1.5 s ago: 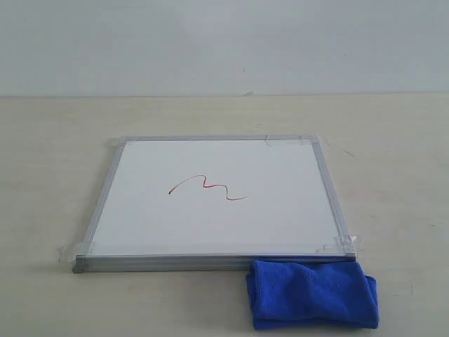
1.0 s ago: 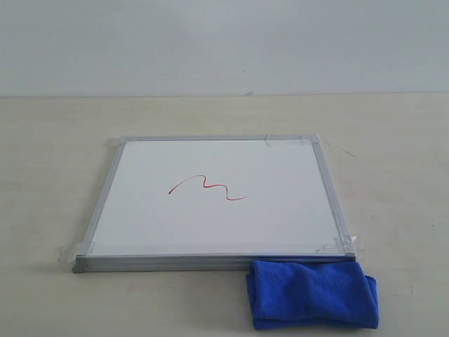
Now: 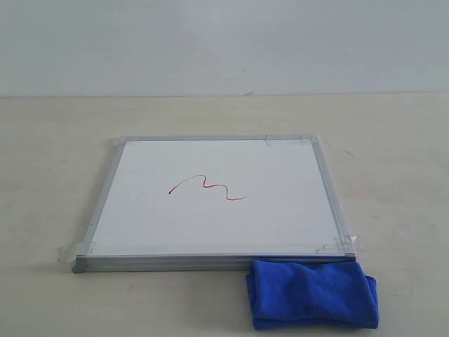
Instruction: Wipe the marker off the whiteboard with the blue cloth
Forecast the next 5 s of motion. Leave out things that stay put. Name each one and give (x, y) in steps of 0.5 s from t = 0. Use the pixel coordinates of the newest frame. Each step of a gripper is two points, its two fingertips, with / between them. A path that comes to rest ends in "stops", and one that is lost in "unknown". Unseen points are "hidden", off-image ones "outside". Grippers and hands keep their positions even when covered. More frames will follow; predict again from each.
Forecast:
robot's right gripper: outside outside outside outside (348, 191)/(348, 191) (299, 295)/(303, 245) (291, 319)/(303, 274) (290, 312)/(305, 269) (294, 321)/(315, 271) (288, 310)/(311, 261) (292, 335)/(317, 288)

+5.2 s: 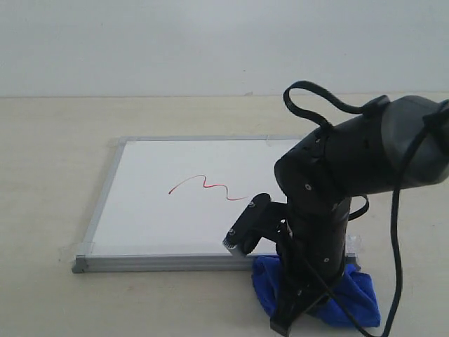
blue cloth: (316, 292) (263, 247) (209, 202) (178, 188) (166, 185) (175, 174) (183, 169) (184, 169) (209, 171) (208, 182) (237, 185)
robot's right gripper: (305, 314)/(310, 302) (298, 280)/(304, 271) (211, 191)/(218, 184) (160, 203)/(167, 199) (195, 177)/(202, 173) (170, 177)/(177, 174) (158, 187)/(165, 183) (178, 181)/(183, 176) (197, 187)/(202, 182) (230, 182)/(236, 178) (226, 200)/(232, 195)

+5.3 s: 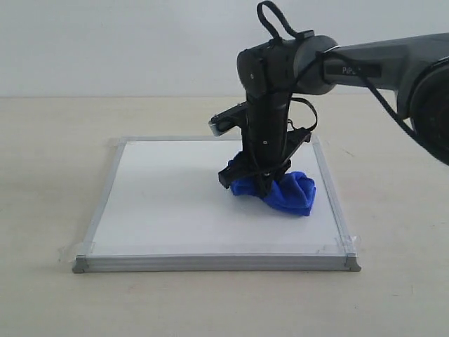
blue cloth: (272, 187) (263, 207) (310, 193) (357, 178) (365, 181) (364, 187) (363, 193) stops
robot's right gripper: (261, 198)/(267, 195) (248, 208)/(254, 204) (342, 162)/(352, 161) (354, 161)/(363, 164) (341, 189)/(366, 197) (330, 168)/(380, 180) (379, 116)/(387, 116) (413, 82)/(413, 82) outside outside outside

